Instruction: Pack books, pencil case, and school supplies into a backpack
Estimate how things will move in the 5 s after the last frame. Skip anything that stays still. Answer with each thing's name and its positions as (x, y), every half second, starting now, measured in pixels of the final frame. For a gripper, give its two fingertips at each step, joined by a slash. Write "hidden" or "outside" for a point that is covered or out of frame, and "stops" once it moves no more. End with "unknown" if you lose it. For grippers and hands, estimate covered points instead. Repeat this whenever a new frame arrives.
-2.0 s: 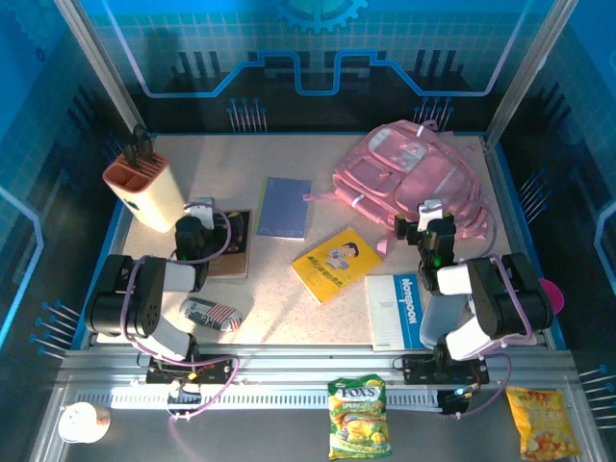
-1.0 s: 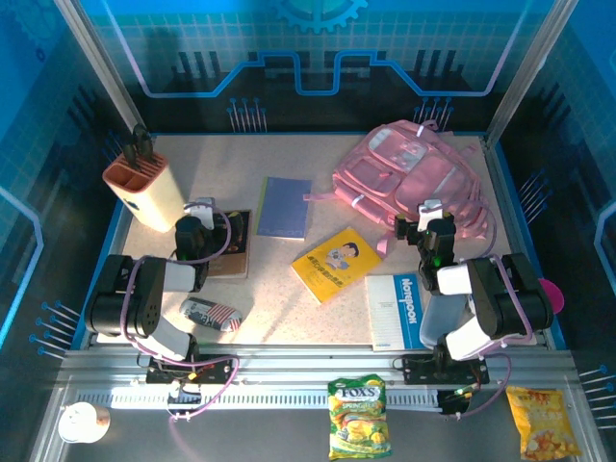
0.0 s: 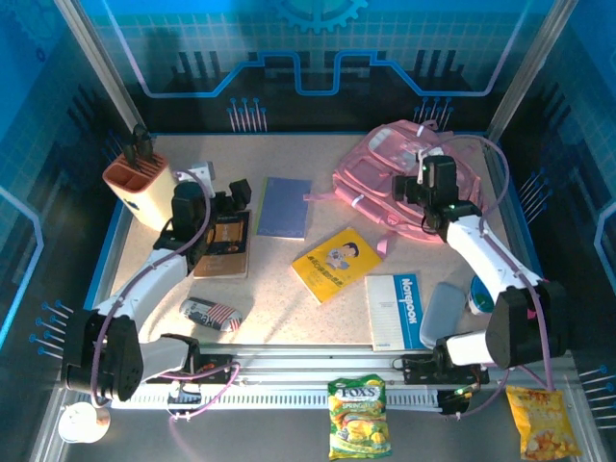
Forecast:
pink backpack: (408, 180) (408, 180) (408, 181) (408, 181) (402, 181) (388, 182) (374, 183) (363, 185) stops
yellow book: (336, 265) (336, 265) (336, 265) (336, 265) (336, 265) (336, 265) (336, 265) (336, 265) (336, 265) (332, 266) (320, 270)
robot's left gripper: (221, 186)/(250, 181) (231, 196)/(258, 191) (235, 200)/(262, 196) (235, 201)/(262, 196) (236, 201)/(263, 197) (239, 203)/(265, 198) (267, 209)/(288, 201) (283, 219)/(303, 206) (312, 235)/(330, 220) (330, 225)/(348, 210) (322, 209)/(339, 194)
robot's right gripper: (406, 178)/(443, 180) (420, 217)/(448, 212) (424, 212)/(438, 201) (423, 217)/(432, 208) (421, 218)/(431, 208) (423, 211)/(425, 209) (393, 177)/(395, 176) (342, 179)/(359, 172) (412, 193)/(434, 204) (403, 202)/(418, 213) (377, 212)/(388, 223)

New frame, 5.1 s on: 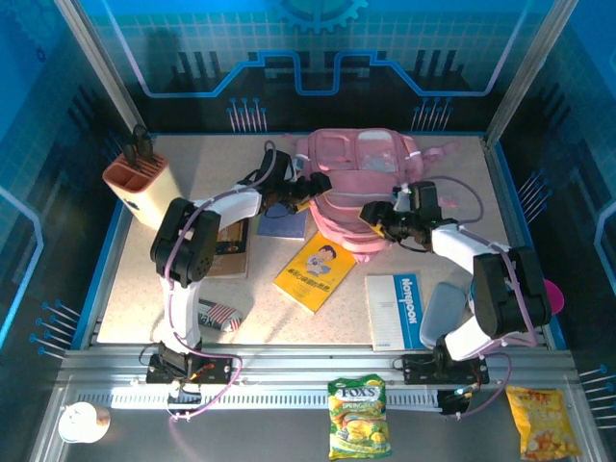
pink backpack: (360, 188) (359, 185) (358, 184) (356, 182) (353, 175) (352, 169) (347, 168) (328, 177) (337, 179) stops
robot's left gripper: (319, 204)/(337, 189) (300, 204)/(320, 189) (305, 227)/(323, 211) (320, 226)/(337, 209) (306, 202)/(323, 184) (292, 189)/(310, 172) (278, 194)/(298, 179) (265, 196)/(289, 182) (290, 194)/(318, 193) (325, 189)/(347, 210) (336, 198)/(349, 220)
robot's right gripper: (363, 212)/(374, 223) (391, 202)/(406, 215) (400, 209)/(412, 223) (397, 216)/(397, 217) (380, 197)/(381, 198) (386, 189)/(386, 190) (375, 179)/(376, 180) (325, 200)/(336, 211) (388, 194)/(405, 203) (396, 199)/(423, 212) (397, 202)/(424, 215)

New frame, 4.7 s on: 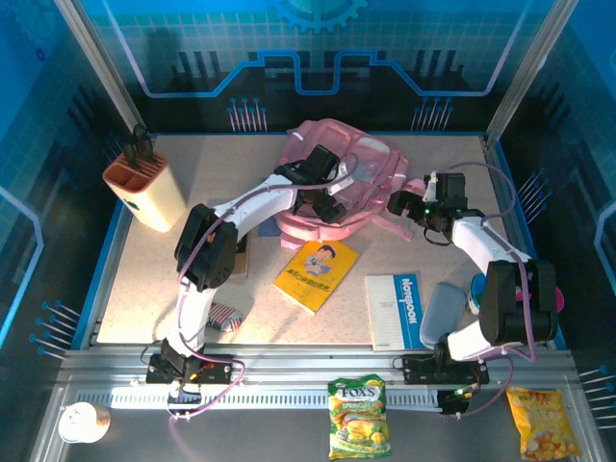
pink backpack: (339, 179) (339, 179) (339, 179) (339, 179) (336, 180) (332, 179) (329, 178) (327, 178) stops
robot's left gripper: (329, 192)/(347, 214) (339, 196)/(351, 215) (342, 201)/(350, 216) (346, 207)/(349, 214) (346, 203)/(347, 204) (335, 189)/(336, 189) (332, 180)/(332, 180) (326, 175)/(327, 175) stops
robot's right gripper: (396, 201)/(423, 214) (398, 202)/(424, 215) (398, 202)/(423, 215) (397, 204)/(421, 216) (387, 200)/(407, 209) (381, 200)/(397, 209) (374, 197)/(385, 202) (374, 195)/(382, 198) (370, 196)/(377, 198) (370, 193)/(374, 194) (370, 194)/(370, 194)

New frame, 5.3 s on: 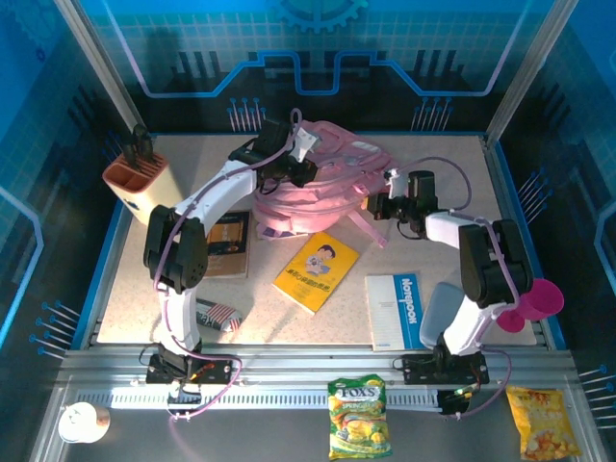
pink backpack: (320, 177) (327, 178) (331, 179) (335, 180) (338, 182) (339, 182) (338, 181) (337, 180) (338, 179) (342, 180) (346, 180)
robot's left gripper: (323, 172)/(323, 173) (330, 175)/(331, 175) (338, 179)/(339, 179) (346, 178)/(346, 179) (355, 182)/(355, 182) (355, 184)/(357, 185) (323, 207)/(339, 207) (347, 240)/(358, 240) (352, 231)/(358, 231) (354, 231)/(354, 231) (336, 223)/(337, 223)
robot's right gripper: (368, 199)/(369, 199) (346, 217)/(347, 216) (322, 224)/(325, 223) (362, 203)/(375, 212) (364, 194)/(371, 206) (362, 203)/(363, 206) (362, 204)/(362, 205) (360, 202)/(360, 203) (360, 201)/(360, 202) (360, 202)/(361, 202) (374, 200)/(375, 200)

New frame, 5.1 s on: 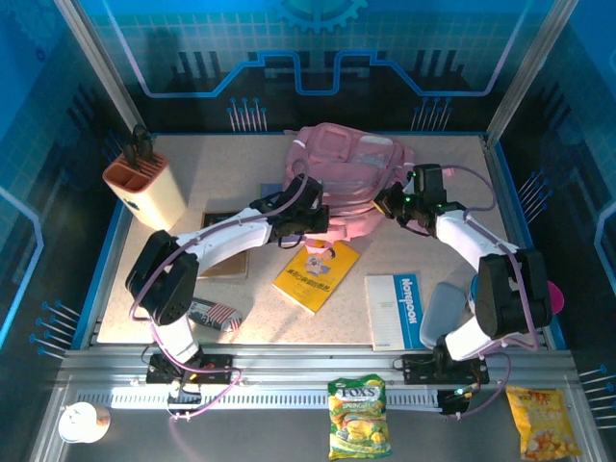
pink backpack: (346, 180) (355, 184) (364, 189) (367, 189) (370, 186) (373, 181) (371, 179) (363, 178) stops
robot's left gripper: (332, 224)/(332, 224) (334, 233)/(334, 233) (366, 239)/(366, 239) (375, 242)/(375, 242) (367, 242)/(367, 242) (332, 213)/(332, 213) (321, 185)/(325, 185) (290, 199)/(310, 197) (279, 240)/(305, 235) (287, 253)/(308, 248) (293, 263)/(311, 260)
robot's right gripper: (378, 199)/(379, 199) (397, 201)/(403, 210) (392, 223)/(406, 248) (387, 228)/(397, 254) (395, 231)/(398, 238) (410, 207)/(413, 214) (406, 204)/(409, 211) (378, 210)/(385, 222) (367, 224)/(385, 239) (346, 264)/(361, 271) (344, 263)/(351, 267)

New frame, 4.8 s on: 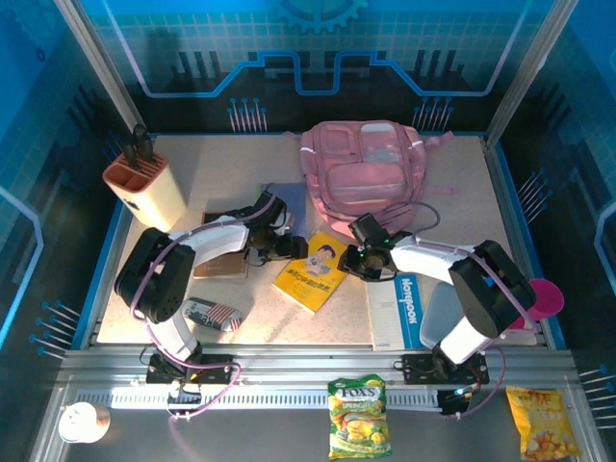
yellow book: (316, 271) (319, 272) (321, 275) (318, 266) (314, 256) (305, 237) (289, 205) (273, 173) (279, 173) (294, 177) (344, 176)
robot's left gripper: (292, 260)/(312, 256) (300, 270)/(313, 267) (304, 281)/(318, 275) (311, 277)/(319, 272) (317, 276)/(319, 275) (297, 232)/(298, 230) (273, 201)/(273, 199) (272, 186)/(272, 183) (278, 185)/(278, 182) (281, 193)/(281, 186) (306, 194)/(321, 185)
robot's right gripper: (345, 265)/(355, 270) (346, 261)/(353, 264) (346, 258)/(353, 261) (348, 256)/(353, 260) (346, 256)/(354, 261) (338, 224)/(360, 238) (316, 200)/(332, 222) (299, 187)/(308, 211) (299, 178)/(302, 192) (302, 184)/(303, 187) (372, 185)/(374, 187)

